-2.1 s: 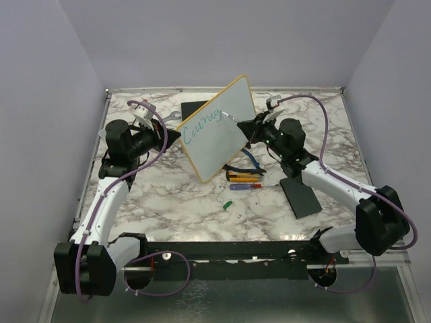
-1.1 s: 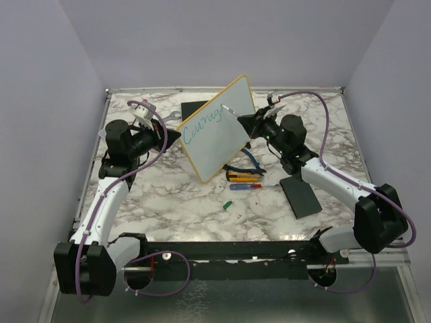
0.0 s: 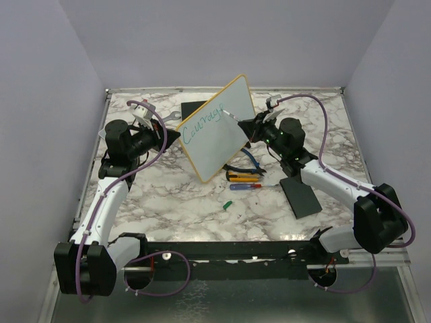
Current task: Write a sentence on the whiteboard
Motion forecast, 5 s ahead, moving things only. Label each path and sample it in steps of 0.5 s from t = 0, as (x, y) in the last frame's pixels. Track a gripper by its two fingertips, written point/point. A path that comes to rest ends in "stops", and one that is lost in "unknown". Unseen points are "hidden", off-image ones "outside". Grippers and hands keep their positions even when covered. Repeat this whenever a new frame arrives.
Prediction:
white marker pen: (236, 119) (237, 119) (238, 116) (241, 115) (252, 112) (251, 112) (246, 110) (245, 108) (246, 111) (247, 107) (246, 106)
robot's right gripper: (240, 122)/(241, 121) (241, 121)/(242, 121) (242, 119)/(242, 118) (244, 118)/(245, 118) (257, 114)/(258, 113) (253, 115)/(254, 115) (251, 111)/(251, 110) (249, 110)/(250, 110) (250, 114)/(250, 114) (252, 110)/(253, 110) (250, 108)/(251, 108)

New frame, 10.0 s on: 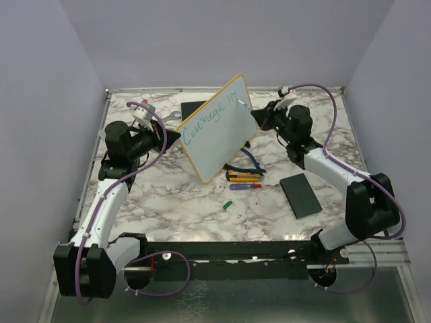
white marker pen: (250, 109) (251, 110) (250, 107) (249, 107) (247, 105) (247, 105) (246, 107) (247, 110) (249, 114) (245, 124) (233, 141)
robot's right gripper: (252, 111)/(253, 111) (254, 112)/(255, 111) (254, 110)/(254, 110) (252, 109)/(253, 108) (251, 108)/(252, 107) (250, 107)/(251, 107) (250, 109)/(250, 109) (250, 111)/(250, 111) (255, 112)/(255, 112) (252, 125)/(252, 125) (225, 155)/(226, 155)

